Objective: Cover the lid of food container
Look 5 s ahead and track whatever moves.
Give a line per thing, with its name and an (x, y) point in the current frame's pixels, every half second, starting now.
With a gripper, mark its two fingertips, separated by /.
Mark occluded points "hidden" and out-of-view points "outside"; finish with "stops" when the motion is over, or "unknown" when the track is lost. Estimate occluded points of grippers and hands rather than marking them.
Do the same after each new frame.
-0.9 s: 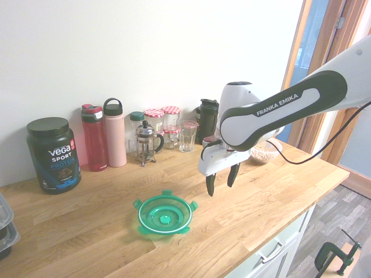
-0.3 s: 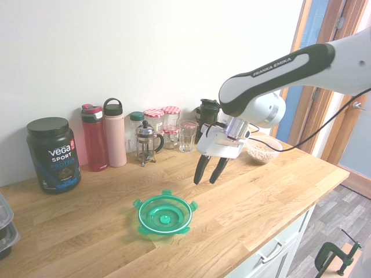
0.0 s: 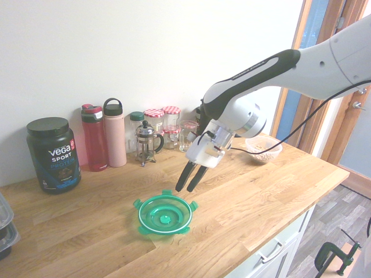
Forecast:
green round container lid: (165, 215) (165, 215) (165, 215) (162, 217) (163, 215) (186, 191) (208, 167) (230, 141) (249, 113) (261, 106) (284, 112)
robot gripper with black fingers: (177, 191)/(189, 192) (168, 200)/(179, 199) (164, 208)/(179, 207) (169, 209)/(179, 208) (175, 206)/(181, 206) (196, 180)/(201, 179) (217, 154)/(221, 153) (237, 127)/(240, 125) (251, 100)/(254, 98) (262, 93)/(264, 92) (280, 99)/(281, 100)

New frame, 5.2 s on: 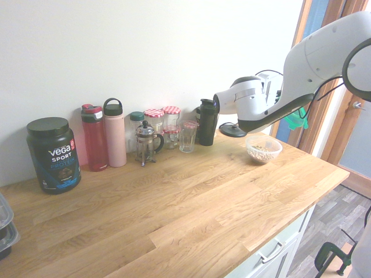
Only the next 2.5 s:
green round container lid: (293, 114) (284, 123) (278, 129) (275, 130) (271, 134) (268, 140)
robot gripper with black fingers: (287, 101)/(288, 104) (278, 111)/(278, 113) (271, 117)/(272, 119) (269, 118)/(269, 120) (266, 123)/(267, 126) (263, 131)/(264, 133)

